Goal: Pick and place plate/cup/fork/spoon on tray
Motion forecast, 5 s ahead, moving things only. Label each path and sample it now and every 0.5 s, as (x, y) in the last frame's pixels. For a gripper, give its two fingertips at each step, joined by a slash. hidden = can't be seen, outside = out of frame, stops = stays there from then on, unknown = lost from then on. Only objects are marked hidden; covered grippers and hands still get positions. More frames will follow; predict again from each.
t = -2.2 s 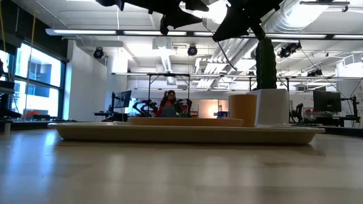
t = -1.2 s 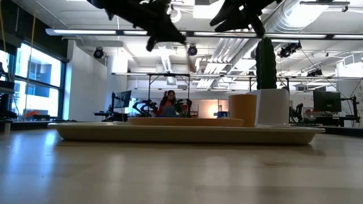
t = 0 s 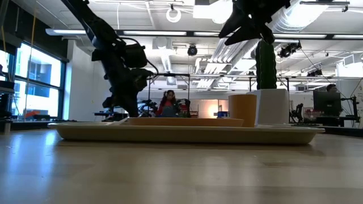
robot's left gripper: (136, 116)/(136, 116) (133, 119)/(136, 118) (118, 109)/(123, 108) (98, 106)/(103, 106) (85, 125)/(88, 126) (89, 126)/(91, 126) (94, 124)/(98, 124) (91, 125)/(94, 125) (88, 124)/(91, 125) (87, 127)/(88, 127) (99, 124)/(100, 124)
robot's right gripper: (218, 38)/(224, 44) (218, 40)/(223, 46) (219, 44)/(225, 49) (219, 47)/(225, 52) (220, 50)/(225, 55) (220, 52)/(226, 56) (219, 53)/(225, 58) (221, 58)/(227, 63) (224, 63)/(230, 67) (223, 62)/(229, 67) (222, 56)/(227, 61)

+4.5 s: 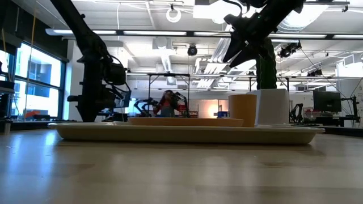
metal spoon with orange handle: hidden hidden hidden (132, 76) (124, 93) (115, 111) (111, 121) (112, 123) (113, 124) stops
robot's left gripper: (87, 127)/(88, 127) (99, 124)/(100, 124) (121, 89)/(121, 89) (133, 73)/(133, 73) (135, 80)/(135, 80) (125, 105)/(125, 105) (108, 122)/(108, 122) (108, 123)/(106, 124) (125, 111)/(117, 116) (137, 60)/(138, 61) outside
robot's right gripper: (223, 62)/(229, 67) (222, 56)/(227, 61) (224, 51)/(227, 54) (223, 50)/(226, 53) (232, 58)/(235, 61) (237, 62)/(240, 65) (238, 61)/(241, 64) (236, 60)/(239, 63) (235, 59)/(239, 63) (229, 32)/(231, 35) outside

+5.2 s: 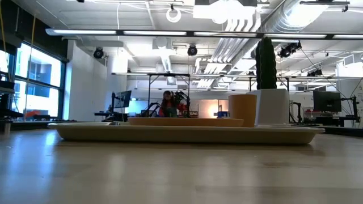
robot's left gripper: outside outside outside outside (105, 2)/(105, 2) (109, 11)/(109, 11) (101, 13)/(101, 13) (100, 8)/(100, 8) (102, 18)/(102, 18) (99, 30)/(99, 30) (93, 42)/(93, 42)
robot's right gripper: outside outside outside outside outside (289, 11)/(289, 11) (298, 7)/(298, 7) (290, 16)/(290, 16) (297, 15)/(297, 15) (302, 19)/(302, 19) (299, 25)/(299, 25)

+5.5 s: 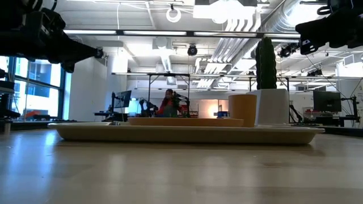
robot's left gripper: (98, 54)/(98, 54) (102, 67)/(102, 67) (101, 51)/(101, 51) (100, 41)/(100, 41) (100, 48)/(100, 48) (98, 54)/(98, 54) (97, 41)/(97, 41) (98, 48)/(98, 48) stops
robot's right gripper: (297, 28)/(297, 28) (296, 28)/(296, 28) (298, 31)/(298, 31) (295, 31)/(295, 31) (294, 41)/(294, 41) (286, 49)/(286, 49) stops

